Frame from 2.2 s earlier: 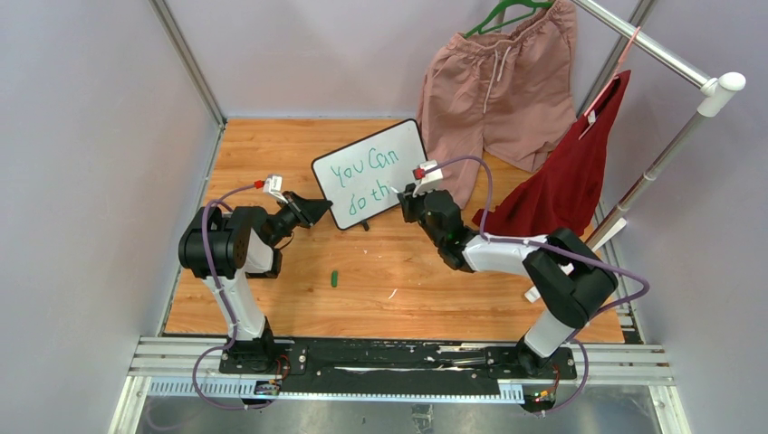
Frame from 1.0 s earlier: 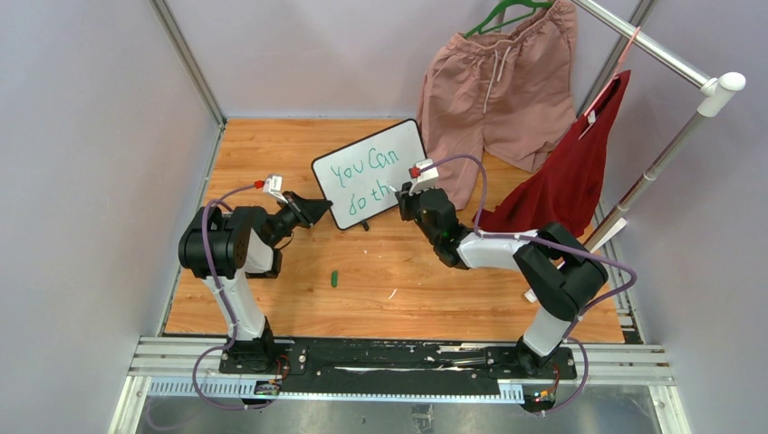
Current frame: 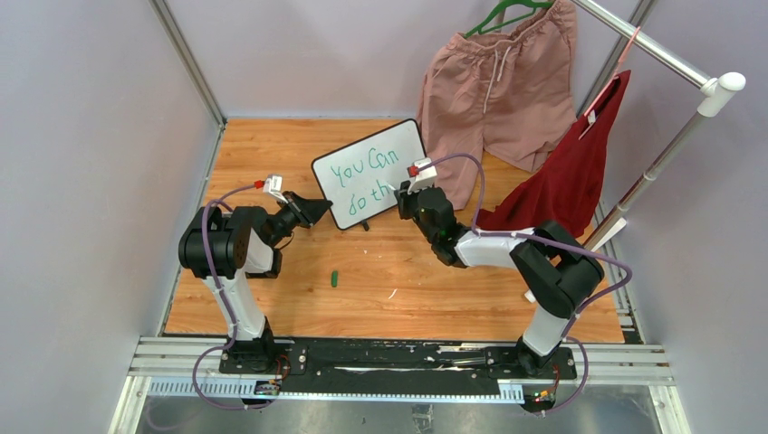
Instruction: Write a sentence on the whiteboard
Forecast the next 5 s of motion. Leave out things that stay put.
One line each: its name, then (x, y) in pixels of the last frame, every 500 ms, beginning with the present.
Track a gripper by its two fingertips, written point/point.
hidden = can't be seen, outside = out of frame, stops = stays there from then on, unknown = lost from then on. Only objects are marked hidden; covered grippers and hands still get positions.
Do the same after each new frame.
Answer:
robot's right gripper: (396, 191)/(399, 190) (396, 191)/(399, 190) (398, 194)/(401, 193) (400, 197)/(403, 196) (409, 179)/(412, 179) (408, 182)/(411, 181) stops

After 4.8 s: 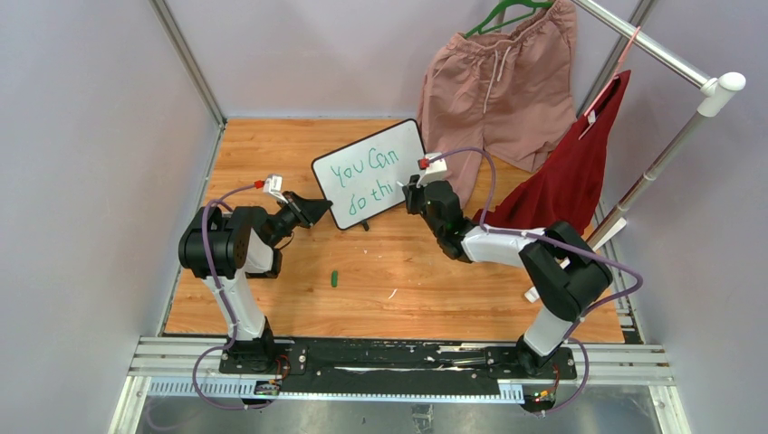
white marker pen: (406, 189) (404, 187) (401, 188) (402, 192) (404, 191) (408, 192) (408, 193) (404, 198) (401, 202) (408, 190) (421, 191)
robot's right gripper: (405, 187)/(408, 186) (402, 184)/(405, 183) (398, 187)/(401, 186) (400, 191)/(403, 190) (405, 188)/(407, 188) (409, 190)/(412, 190) (409, 192)/(411, 192) (404, 197)/(406, 197) (399, 201)/(402, 200) (406, 189)/(408, 189) (425, 187)/(428, 187)

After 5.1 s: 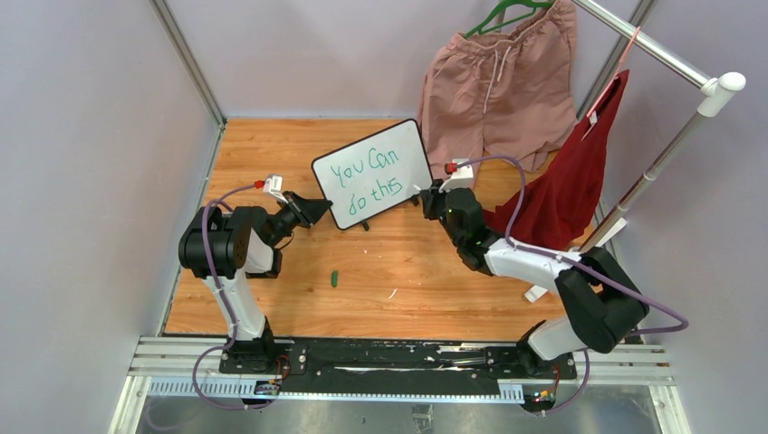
white marker pen: (425, 193) (419, 200) (418, 197) (417, 194) (415, 194) (415, 194) (420, 193) (430, 206) (440, 218) (449, 230) (449, 244)
robot's left gripper: (330, 201)/(331, 201) (330, 201)/(331, 201) (330, 201)/(331, 201) (330, 201)/(331, 201) (330, 201)/(331, 201) (330, 201)/(331, 201) (329, 201)/(331, 201) (325, 206)/(331, 206) (303, 213)/(321, 210) (256, 205)/(287, 190) (281, 247)/(314, 238)
robot's right gripper: (423, 191)/(426, 190) (419, 197)/(421, 197) (417, 194)/(420, 193) (416, 192)/(419, 192) (415, 193)/(418, 192) (414, 192)/(417, 192) (420, 186)/(423, 186) (432, 207)/(434, 206) (439, 221)/(442, 221) (451, 230)/(453, 228) (448, 243)/(451, 242)

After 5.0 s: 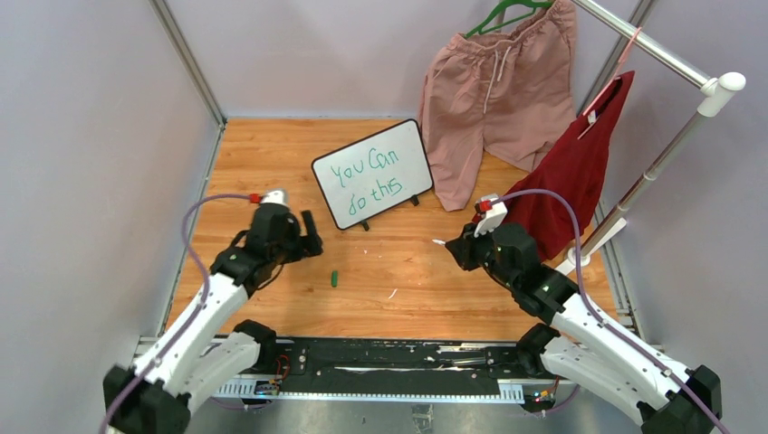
white marker pen: (449, 245) (446, 246) (446, 246) (446, 246) (446, 246) (446, 245) (446, 245) (446, 244) (444, 233) (426, 193) (401, 201)
green marker cap: (335, 278) (335, 278) (335, 278) (335, 278) (335, 278) (333, 279) (332, 280) (332, 279) (337, 243) (333, 197) (313, 171)
robot's left gripper: (286, 249)/(319, 241) (317, 272)/(339, 272) (325, 273)/(345, 273) (328, 273)/(339, 273) (329, 273)/(339, 273) (327, 274)/(338, 274) (331, 275)/(335, 275) (330, 276)/(335, 275) (334, 235)/(338, 234) (330, 181)/(334, 181) (309, 158)/(310, 158)
robot's right gripper: (448, 243)/(451, 242) (446, 245)/(449, 244) (445, 245)/(448, 244) (446, 244)/(449, 243) (446, 244)/(449, 243) (446, 244)/(449, 243) (446, 244)/(449, 243) (446, 244)/(449, 243) (446, 236)/(449, 235) (425, 183)/(428, 181) (400, 201)/(404, 198)

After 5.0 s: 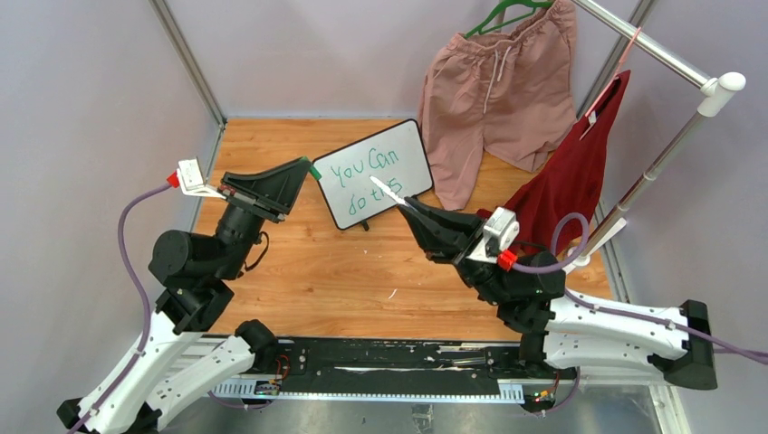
white marker pen: (400, 201) (361, 241) (383, 206) (363, 220) (355, 219) (350, 218) stops
green marker cap: (312, 169) (301, 176) stops
robot's left gripper: (308, 158)/(309, 158) (298, 166)/(297, 166) (293, 169)/(292, 169) stops
robot's right gripper: (399, 203)/(402, 200) (358, 243)/(361, 239) (386, 206)/(389, 203) (361, 222)/(363, 218) (354, 221)/(356, 217) (348, 220)/(351, 216) stops

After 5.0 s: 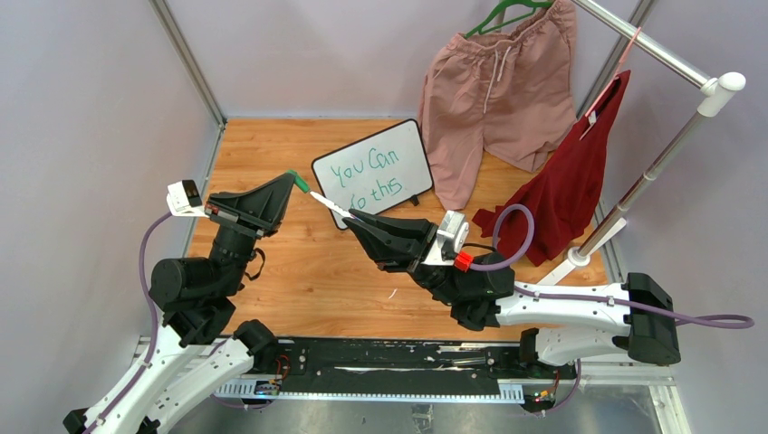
white marker pen: (347, 215) (346, 215) (343, 215) (340, 212) (338, 208) (337, 203) (338, 198) (343, 184) stops
green marker cap: (300, 182) (300, 182) (300, 182) (301, 182) (302, 179) (306, 177) (307, 170) (313, 152) (310, 152) stops
robot's left gripper: (295, 171)/(294, 171) (297, 172)/(295, 172) (298, 173)/(296, 173) (301, 174)/(299, 174) (300, 172)/(298, 172) (303, 170)/(302, 170) (305, 165)/(304, 165) (315, 140)/(313, 141) (307, 145)/(305, 145) stops
robot's right gripper: (345, 216)/(347, 211) (344, 216)/(347, 211) (341, 215)/(344, 211) (338, 213)/(341, 209) (336, 207)/(339, 203) (334, 202)/(337, 198) (334, 198)/(337, 194) (341, 179)/(345, 175) (338, 182)/(342, 177) stops

